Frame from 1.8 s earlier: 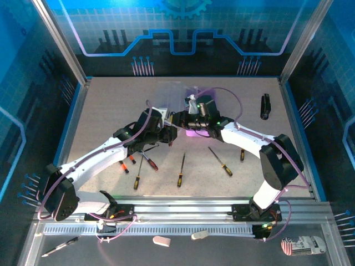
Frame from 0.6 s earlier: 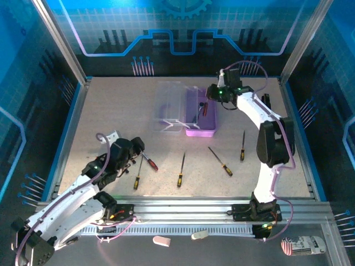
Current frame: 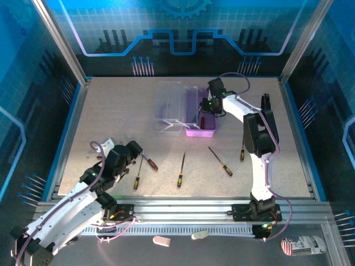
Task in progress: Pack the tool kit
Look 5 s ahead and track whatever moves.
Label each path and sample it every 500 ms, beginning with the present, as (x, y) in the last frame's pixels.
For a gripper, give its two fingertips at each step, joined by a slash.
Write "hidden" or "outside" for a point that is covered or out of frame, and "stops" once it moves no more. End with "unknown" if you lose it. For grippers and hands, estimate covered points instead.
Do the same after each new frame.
ratchet wrench with red and black handle: (149, 161) (149, 161) (149, 161) (149, 161) (149, 161) (149, 161) (150, 161) (152, 157) (155, 154) (160, 150) (168, 146)
robot's left gripper: (119, 157)/(134, 145) (121, 156)/(136, 144) (124, 154)/(140, 143) (132, 155)/(145, 148) (143, 159)/(154, 155) (148, 159)/(157, 156) (146, 161)/(155, 158) (150, 164)/(154, 163) (152, 160)/(155, 160) (155, 156)/(157, 156) (163, 156)/(166, 156)
robot's right gripper: (204, 109)/(206, 109) (203, 107)/(205, 108) (202, 107)/(206, 108) (208, 94)/(214, 96) (205, 129)/(209, 129) (206, 130)/(210, 130) (206, 130)/(210, 130) (205, 130)/(210, 130) (205, 131)/(209, 131) (205, 131)/(209, 132) (206, 128)/(211, 129)

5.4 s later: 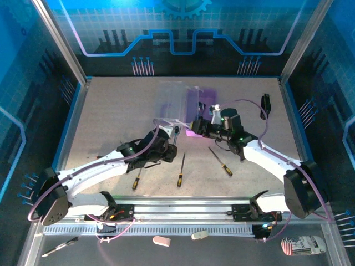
ratchet wrench with red and black handle: (174, 142) (181, 138) (182, 138) (184, 138) (192, 135) (205, 120) (208, 110) (208, 112) stops
robot's left gripper: (173, 149)/(175, 150) (180, 145)/(182, 145) (181, 145)/(183, 146) (179, 143)/(186, 146) (166, 137)/(184, 142) (137, 137)/(158, 134) (130, 140)/(151, 136) (128, 140)/(149, 136) (130, 142)/(150, 138) stops
robot's right gripper: (191, 125)/(197, 126) (182, 129)/(187, 130) (181, 131)/(183, 131) (182, 130)/(183, 131) (191, 127)/(192, 128) (205, 108)/(207, 109) (206, 100)/(208, 100) (207, 102)/(209, 102) (206, 104)/(208, 104) (206, 105)/(209, 105) (206, 107)/(209, 107)

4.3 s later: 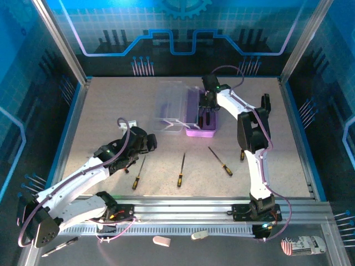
file with yellow and black handle: (243, 146) (243, 146) (243, 146) (243, 146) (243, 146) (243, 146) (242, 145) (220, 123) (195, 100) (186, 101) (183, 104)
robot's left gripper: (130, 142)/(151, 138) (130, 142)/(151, 138) (130, 143)/(150, 139) (132, 142)/(152, 138) (148, 147)/(165, 143) (154, 147)/(167, 144) (154, 145)/(168, 142) (139, 146)/(156, 139) (131, 147)/(147, 138) (127, 150)/(143, 141) (129, 152)/(144, 142)
robot's right gripper: (206, 104)/(209, 104) (206, 105)/(208, 106) (205, 107)/(209, 107) (211, 88)/(218, 89) (229, 129)/(238, 130) (240, 150)/(248, 152) (241, 152)/(242, 153) (229, 130)/(230, 130) (192, 108)/(193, 108) (184, 108)/(186, 109) (182, 111)/(186, 112)

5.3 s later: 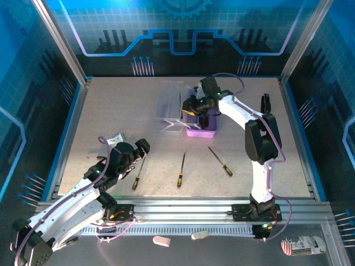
file with yellow and black handle: (221, 162) (221, 162) (221, 162) (219, 162) (218, 163) (216, 163) (215, 163) (213, 158) (207, 144) (197, 124) (186, 104)
robot's left gripper: (129, 152)/(144, 142) (134, 151)/(149, 142) (150, 147)/(165, 139) (158, 144)/(172, 136) (158, 142)/(171, 135) (157, 142)/(171, 134) (157, 142)/(171, 135) (153, 140)/(167, 133) (141, 142)/(157, 133) (125, 148)/(139, 136) (119, 153)/(132, 140)
robot's right gripper: (183, 109)/(186, 112) (194, 111)/(198, 113) (218, 145)/(224, 146) (222, 162)/(230, 162) (218, 169)/(225, 168) (215, 169)/(222, 169) (216, 170)/(221, 169) (215, 165)/(217, 165) (210, 151)/(212, 151) (197, 122)/(199, 122) (186, 110)/(187, 111)

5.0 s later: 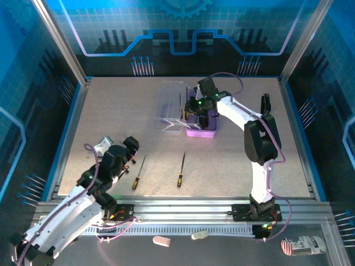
file with yellow and black handle: (181, 170) (181, 170) (181, 170) (181, 170) (181, 170) (184, 170) (191, 169) (193, 166) (196, 155) (196, 126) (191, 102)
robot's left gripper: (119, 153)/(132, 140) (119, 154)/(132, 141) (127, 152)/(141, 140) (131, 147)/(147, 138) (127, 149)/(143, 140) (127, 150)/(143, 140) (130, 147)/(146, 137) (131, 144)/(148, 134) (134, 146)/(150, 136) (135, 146)/(151, 135) (126, 151)/(140, 140)
robot's right gripper: (186, 110)/(187, 111) (183, 110)/(188, 112) (191, 110)/(196, 111) (183, 159)/(194, 157) (178, 172)/(188, 169) (183, 176)/(192, 174) (193, 174)/(195, 173) (193, 170)/(195, 169) (199, 164)/(201, 163) (199, 129)/(201, 129) (189, 110)/(191, 111)

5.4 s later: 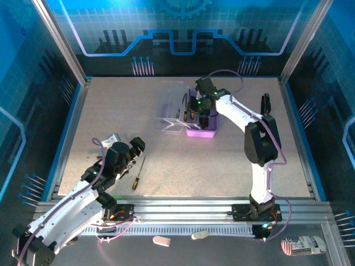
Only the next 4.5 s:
file with yellow and black handle: (139, 173) (139, 173) (139, 173) (139, 173) (140, 171) (141, 168) (155, 152) (158, 131) (174, 130) (190, 129)
robot's left gripper: (125, 152)/(139, 141) (125, 152)/(140, 141) (126, 157)/(139, 150) (126, 178)/(139, 173) (129, 188)/(139, 185) (140, 180)/(143, 180) (154, 165)/(156, 165) (156, 145)/(158, 146) (178, 143)/(180, 143) (192, 144)/(194, 144)
robot's right gripper: (189, 110)/(193, 111) (188, 109)/(192, 111) (192, 107)/(197, 108) (199, 125)/(203, 126) (204, 127)/(209, 128) (204, 126)/(209, 127) (205, 125)/(210, 127) (206, 127)/(211, 129) (209, 121)/(212, 123) (206, 122)/(208, 124)

